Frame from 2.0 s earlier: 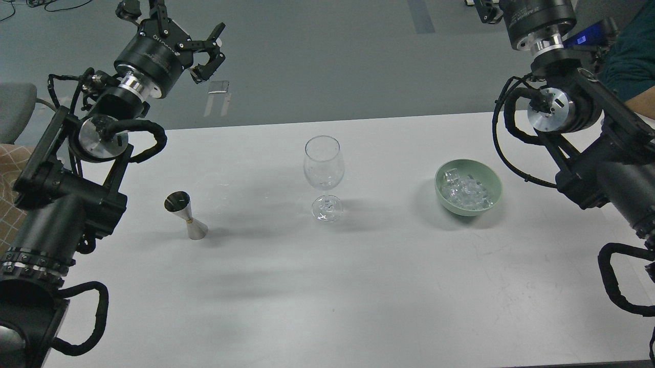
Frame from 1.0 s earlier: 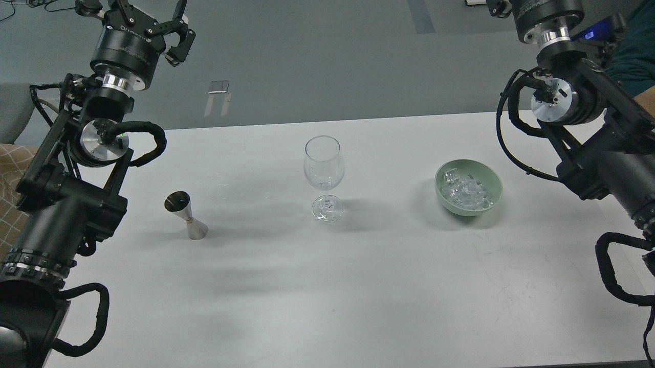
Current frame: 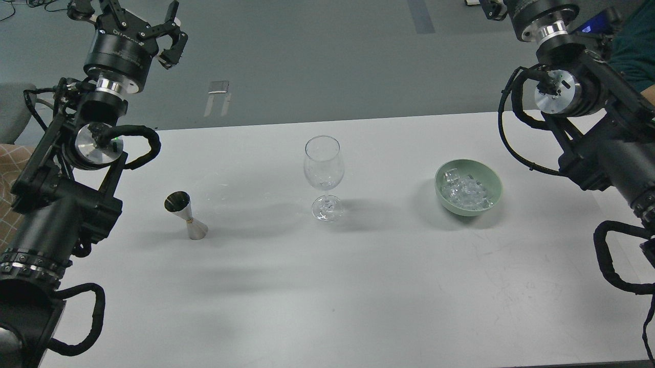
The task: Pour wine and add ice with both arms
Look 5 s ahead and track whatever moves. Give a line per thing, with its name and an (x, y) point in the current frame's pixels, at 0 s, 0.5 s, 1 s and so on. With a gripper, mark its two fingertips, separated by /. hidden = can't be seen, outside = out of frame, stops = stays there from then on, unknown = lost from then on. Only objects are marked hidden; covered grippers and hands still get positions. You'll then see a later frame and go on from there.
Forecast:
robot's left gripper: outside/(172, 2) outside/(191, 21) outside/(203, 24) outside/(190, 37) (42, 64)/(108, 101) (69, 178)/(127, 203) (116, 222)/(168, 240) (145, 233)/(191, 250) (159, 215)/(202, 231) (170, 210)/(210, 224) (174, 204)/(198, 211)
robot's right gripper: outside outside outside outside outside outside outside outside/(459, 3) stops

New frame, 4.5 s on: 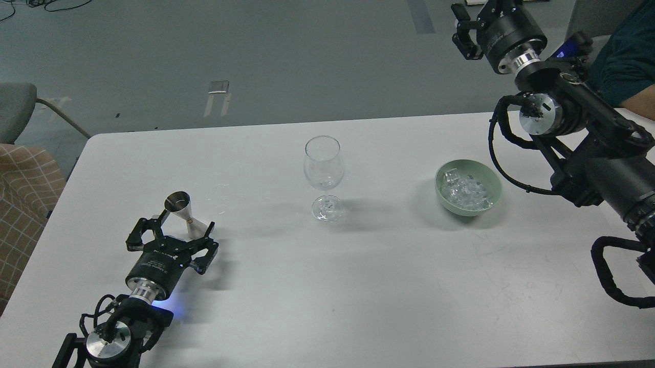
steel jigger: (186, 216) (186, 216) (186, 214) (188, 212) (192, 209) (191, 201) (193, 172) (218, 142) (254, 124) (272, 122) (277, 122)
robot's left gripper: (171, 209)/(209, 222) (175, 204)/(197, 211) (179, 206)/(196, 212) (183, 201)/(199, 206) (193, 200)/(198, 202) (194, 195)/(197, 196) (199, 167)/(199, 167) (223, 136)/(223, 136) (266, 119)/(266, 119) (279, 116)/(279, 116) (285, 114)/(285, 114)
robot's right gripper: outside/(456, 6) outside/(457, 6) outside/(457, 6) outside/(459, 6) outside/(462, 7) outside/(462, 6) outside/(468, 7) outside/(470, 13) outside/(469, 17) outside/(467, 23) outside/(466, 24)

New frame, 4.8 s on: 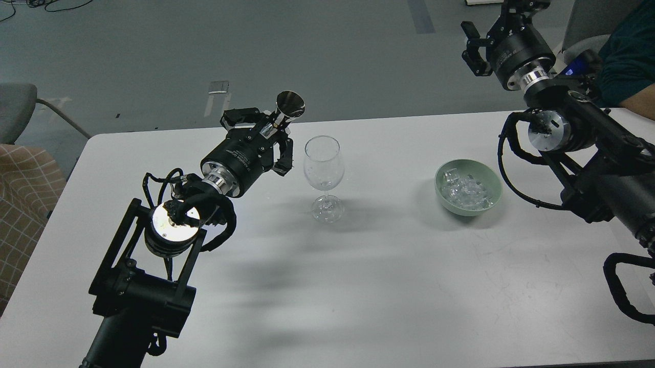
steel jigger: (276, 120) (279, 125) (282, 130) (283, 130) (288, 128) (289, 126) (288, 123) (288, 119) stops

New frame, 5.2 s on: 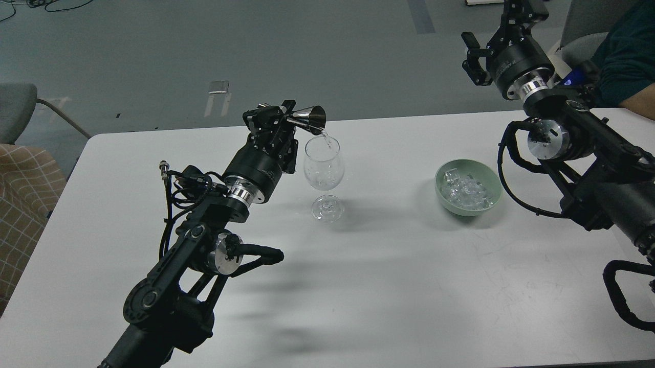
steel jigger: (293, 118) (288, 117) (287, 113) (283, 112) (273, 109) (236, 104) (190, 148) (183, 173) (185, 185) (186, 192) (187, 195)
robot's left gripper: (293, 106)/(294, 107) (289, 106)/(289, 107) (288, 101)/(289, 102) (286, 98)/(286, 99) (289, 100)/(289, 101) (234, 95)/(236, 96) (190, 148)/(196, 150) (182, 171)/(192, 174) (181, 181)/(195, 185) stops

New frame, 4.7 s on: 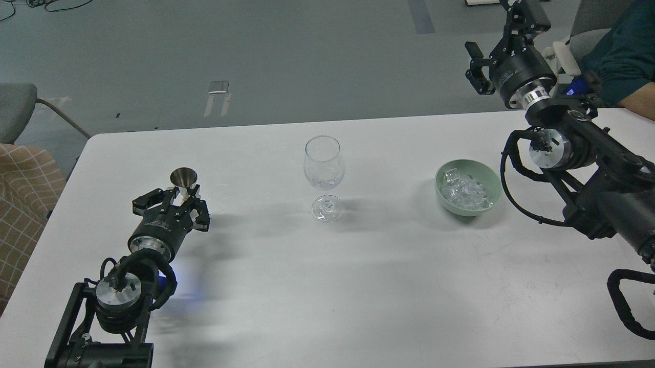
robot's left gripper: (181, 183)/(196, 187) (181, 186)/(197, 191) (178, 188)/(200, 194) (166, 189)/(207, 200) (166, 193)/(208, 204) (141, 218)/(185, 227) (58, 188)/(113, 199) outside/(34, 91) outside/(110, 45) outside/(128, 47) outside/(141, 49)
robot's right gripper: outside/(470, 44) outside/(470, 44) outside/(471, 44) (502, 0)/(471, 45) (503, 1)/(473, 45) (503, 5)/(473, 49) outside/(490, 33) outside/(512, 8) (522, 35)/(539, 56) (508, 141)/(542, 132) (487, 175)/(510, 167)

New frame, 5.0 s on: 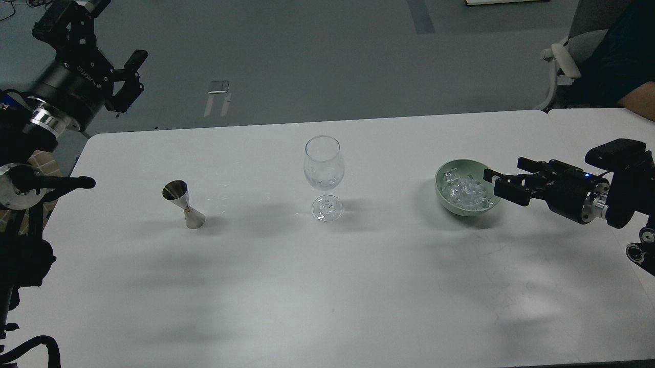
clear ice cube: (464, 187) (464, 187) (464, 187) (464, 186) (464, 185) (469, 183) (484, 146) (429, 91) (341, 93) (299, 119) (316, 122)
robot's right gripper: (486, 175)/(509, 167) (472, 184)/(490, 177) (459, 187)/(477, 179) (460, 191)/(479, 183) (456, 192)/(471, 186) (464, 190)/(468, 189) (489, 147)/(493, 145) (438, 81)/(442, 78) (328, 94)/(331, 90) (295, 136)/(298, 133) (309, 124)/(312, 120)

